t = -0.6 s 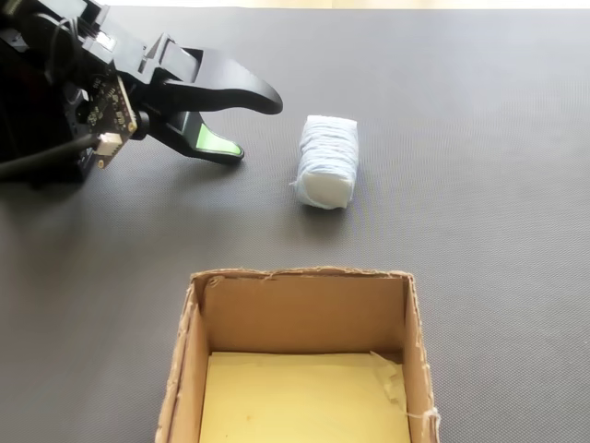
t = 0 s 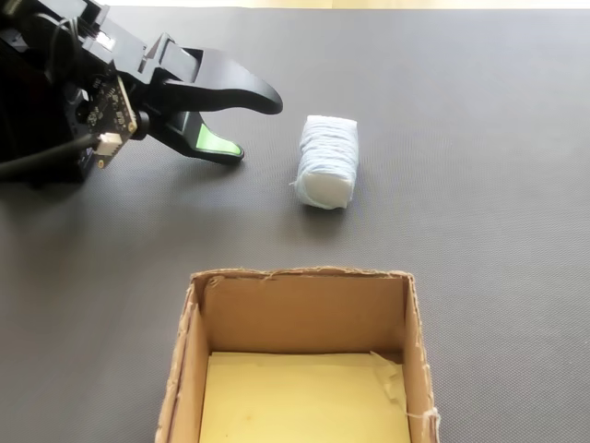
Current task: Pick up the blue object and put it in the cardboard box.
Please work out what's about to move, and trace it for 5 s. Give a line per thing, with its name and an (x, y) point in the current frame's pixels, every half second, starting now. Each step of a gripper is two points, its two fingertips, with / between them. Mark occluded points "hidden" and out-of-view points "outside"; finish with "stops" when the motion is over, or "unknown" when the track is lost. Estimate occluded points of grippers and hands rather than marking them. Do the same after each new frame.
light blue yarn-wrapped block: (327, 162) (327, 162) (327, 162) (327, 162) (327, 162) (327, 162) (327, 162) (327, 162) (335, 163) (340, 164) (330, 163)
black gripper with green pad: (279, 108)/(242, 156) (279, 108)/(242, 156) (279, 108)/(242, 156) (280, 108)/(242, 156) (283, 106)/(245, 156) (295, 105)/(253, 152) (313, 104)/(262, 146) (333, 123)/(272, 154) (361, 146)/(296, 170) (387, 149)/(318, 170) (371, 149)/(309, 168)

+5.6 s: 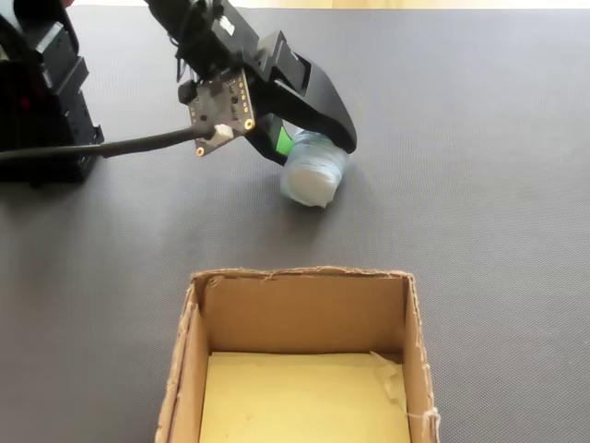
light blue yarn-wrapped block: (317, 162) (302, 139) (295, 115) (312, 157) (326, 250) (340, 343) (354, 436) stops
black gripper with green pad: (351, 150)/(299, 166) (337, 119)/(282, 150) (328, 90)/(274, 131) (349, 135)/(301, 178) (356, 146)/(314, 195) (362, 156)/(328, 212) (368, 167)/(341, 229) (360, 87)/(332, 154) (344, 31)/(314, 100) (302, 76)/(268, 131) (283, 104)/(244, 154)

